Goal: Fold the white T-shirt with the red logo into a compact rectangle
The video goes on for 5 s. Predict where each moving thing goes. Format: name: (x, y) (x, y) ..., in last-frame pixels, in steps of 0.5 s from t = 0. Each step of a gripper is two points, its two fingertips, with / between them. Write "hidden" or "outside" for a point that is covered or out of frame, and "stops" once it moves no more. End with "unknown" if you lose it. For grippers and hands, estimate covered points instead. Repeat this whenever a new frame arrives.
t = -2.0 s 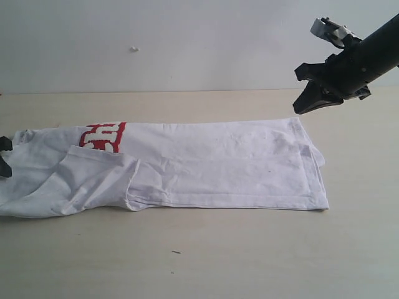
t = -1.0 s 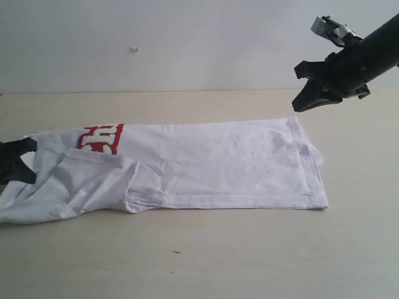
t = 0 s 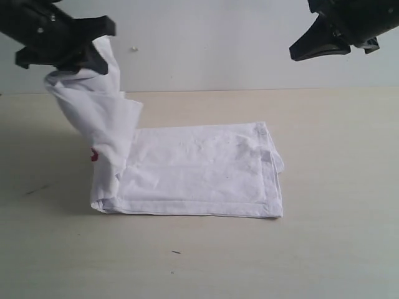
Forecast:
white T-shirt with red logo: (170, 152) (216, 169) (223, 170) (226, 171) (217, 179) (212, 184) (203, 185) (180, 190) (175, 191) stops
robot's left gripper: (107, 71)/(110, 70) (236, 109)/(241, 108) (220, 107)/(244, 110) (206, 170)/(207, 170) (181, 206)/(182, 206) (191, 160)/(191, 160) (167, 176)/(168, 176) (134, 184)/(135, 184) (137, 118)/(138, 119) (118, 93)/(119, 93) (102, 91)/(103, 91)
robot's right gripper: (288, 54)/(289, 54) (290, 26)/(290, 26) (296, 34)/(296, 34) (296, 57)/(297, 57) (296, 57)/(296, 57) (296, 57)/(296, 57) (296, 56)/(297, 56) (297, 56)/(297, 56) (300, 49)/(300, 49) (321, 25)/(322, 25) (299, 84)/(300, 84)

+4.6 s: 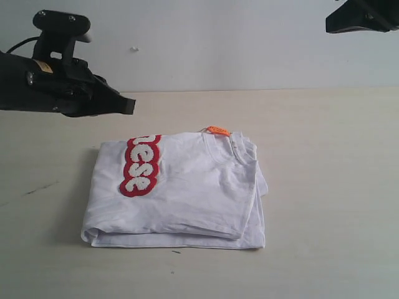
white T-shirt with red logo: (175, 191) (175, 191) (174, 191) (167, 191) (154, 191) (145, 189) (145, 186) (145, 182) (148, 181) (152, 179) (155, 179)
robot's left gripper: (116, 98)/(117, 99) (102, 96)/(102, 96) (106, 113)/(107, 113) (108, 119)/(108, 120) (138, 132)/(138, 132) (153, 154)/(153, 154) (156, 173)/(179, 204) (172, 201)/(193, 241) (175, 193)/(187, 213) (171, 192)/(174, 196) (162, 168)/(166, 172)
robot's right gripper: (324, 28)/(324, 28) (277, 117)/(277, 117) (249, 189)/(268, 189) (225, 188)/(243, 191) (218, 173)/(220, 173) (190, 149)/(193, 150) (197, 138)/(200, 139) (194, 132)/(197, 133) (194, 134)/(197, 135) (216, 119)/(234, 124) (250, 168)/(270, 171)

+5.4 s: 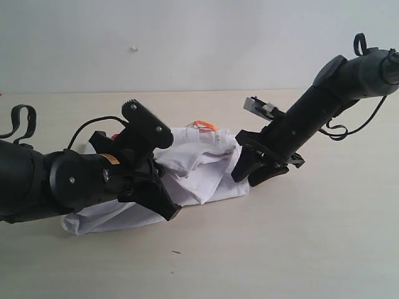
white T-shirt with red logo: (155, 180) (149, 180) (144, 177) (154, 181) (162, 192) (163, 196) stops
robot's left gripper: (162, 169)/(166, 172) (163, 170)/(167, 174) (163, 171)/(167, 175) (163, 171)/(167, 175) (173, 197)/(186, 212) (192, 188)/(211, 225) (196, 236)/(197, 237) (213, 201)/(214, 202) (165, 118)/(165, 118) outside outside
robot's right gripper: (230, 178)/(248, 184) (218, 193)/(225, 194) (214, 149)/(215, 149) (234, 158)/(241, 159) (241, 154)/(258, 154) (240, 154)/(258, 154) (249, 146)/(249, 146) (249, 133)/(250, 133) (258, 69)/(258, 69) (305, 17)/(306, 17) outside

